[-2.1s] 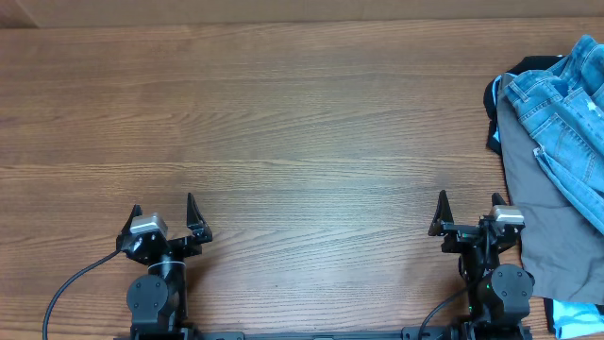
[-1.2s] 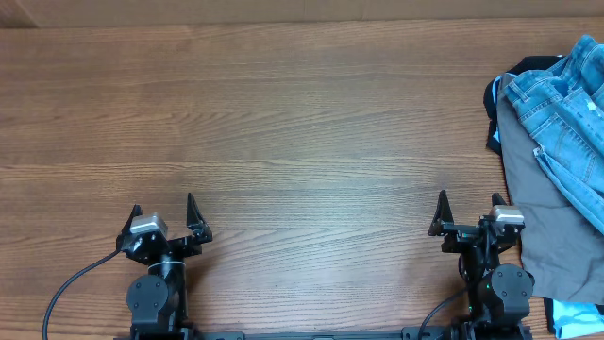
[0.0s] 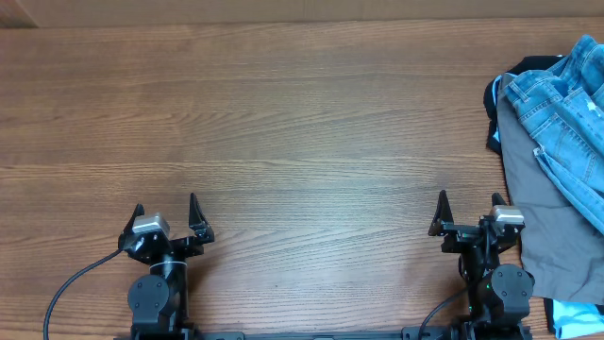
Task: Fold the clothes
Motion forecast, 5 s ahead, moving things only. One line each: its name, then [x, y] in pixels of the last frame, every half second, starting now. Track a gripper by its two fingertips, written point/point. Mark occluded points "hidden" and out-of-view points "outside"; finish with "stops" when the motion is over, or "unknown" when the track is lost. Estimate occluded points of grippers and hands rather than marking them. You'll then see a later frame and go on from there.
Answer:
blue jeans: [569, 123] [569, 123] [569, 123] [569, 123] [569, 123] [569, 123] [564, 113] [530, 110] [394, 133] [338, 155] [326, 153]
robot's right gripper: [442, 193]/[492, 195] [442, 189]/[494, 189] [482, 158]/[548, 157] [518, 48]/[585, 55] [533, 75]/[573, 77] [529, 80]/[565, 74] [540, 78]/[541, 78] [484, 12]/[485, 11] [247, 41]/[248, 41] [163, 107]/[187, 82] [274, 75]/[327, 41]

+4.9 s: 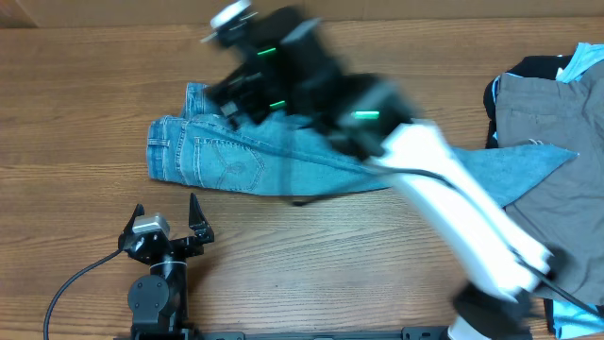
blue jeans: [326, 153] [326, 153] [326, 153] [326, 153] [326, 153] [326, 153] [326, 153] [329, 154] [331, 155] [326, 165] [316, 181]
robot's left gripper: [143, 205]/[192, 194] [143, 205]/[192, 194] [134, 194]/[189, 187] [109, 101]/[176, 105] [168, 100]/[193, 115] [160, 108]/[184, 124] [167, 113]/[192, 133] [182, 131]/[182, 131] [179, 141]/[179, 141] [194, 173]/[194, 173] [207, 243]/[207, 243]
robot's right gripper: [213, 92]/[258, 54] [434, 97]/[493, 99] [416, 126]/[469, 129] [416, 131]/[469, 134] [417, 141]/[471, 144] [417, 141]/[471, 144] [416, 135]/[470, 138] [417, 136]/[470, 140] [418, 144]/[471, 149] [418, 143]/[471, 150] [426, 146]/[482, 153]

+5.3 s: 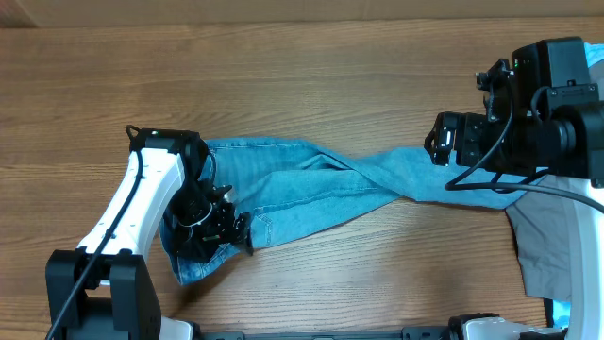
blue jeans: [310, 190] [310, 190] [310, 190] [310, 190] [310, 190] [290, 170] [266, 145] [254, 131] stops
robot's left gripper: [207, 262]/[250, 253] [157, 146]/[205, 131] [161, 158]/[186, 141] [157, 157]/[183, 138] [160, 157]/[183, 138] [175, 154]/[177, 152] [144, 86]/[144, 86] [47, 85]/[81, 56] [99, 123]/[140, 93] [126, 117]/[167, 102] [107, 144]/[169, 130]
robot's right gripper: [427, 146]/[483, 153] [429, 146]/[486, 153] [430, 160]/[487, 167] [430, 160]/[487, 167] [430, 160]/[487, 167] [430, 161]/[487, 167] [430, 161]/[487, 167] [433, 155]/[490, 161] [431, 142]/[487, 149] [372, 148]/[396, 137] [331, 153]/[361, 139]

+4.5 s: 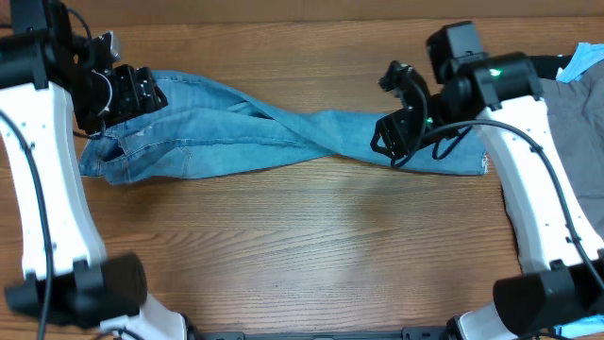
robot's left gripper: [126, 117]/[167, 102] [107, 144]/[169, 130] stops
robot's right gripper: [372, 148]/[396, 137] [331, 153]/[361, 139] [330, 147]/[354, 132] [332, 154]/[346, 144] [327, 155]/[342, 144] [324, 152]/[341, 139] [324, 157]/[339, 145] [333, 140]/[349, 128] [319, 150]/[334, 138] stops

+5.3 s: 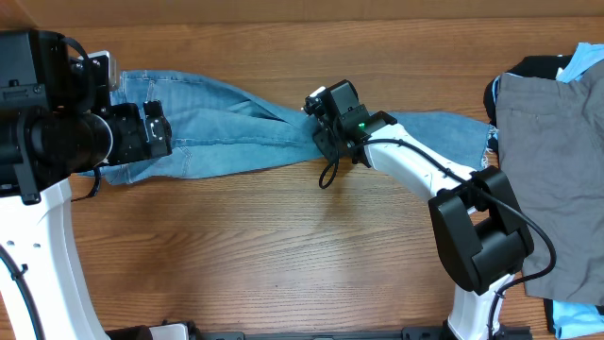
blue jeans: [255, 131] [259, 130] [261, 130] [263, 129] [268, 126] [287, 116] stops
robot's right gripper: [325, 140]/[339, 129] [327, 136]/[342, 125] [340, 139]/[353, 130] [354, 137]/[354, 137] [354, 95]/[354, 95] [369, 63]/[371, 62] [354, 49]/[395, 34] [386, 94]/[399, 93] [428, 134]/[443, 141] [426, 134]/[456, 131] [415, 129]/[435, 124]

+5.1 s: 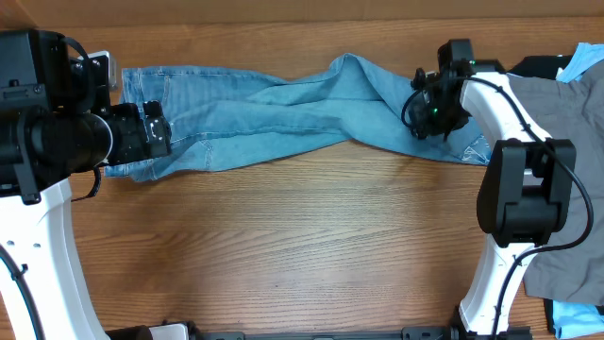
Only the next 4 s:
blue jeans: [287, 115] [289, 115] [295, 112] [298, 110] stops
robot's right gripper: [414, 134]/[433, 129] [426, 135]/[426, 135] [434, 75]/[434, 75] [422, 39]/[456, 29] [415, 84]/[416, 84] [412, 98]/[412, 98] [464, 32]/[464, 32] [417, 71]/[417, 71] [379, 96]/[379, 96]

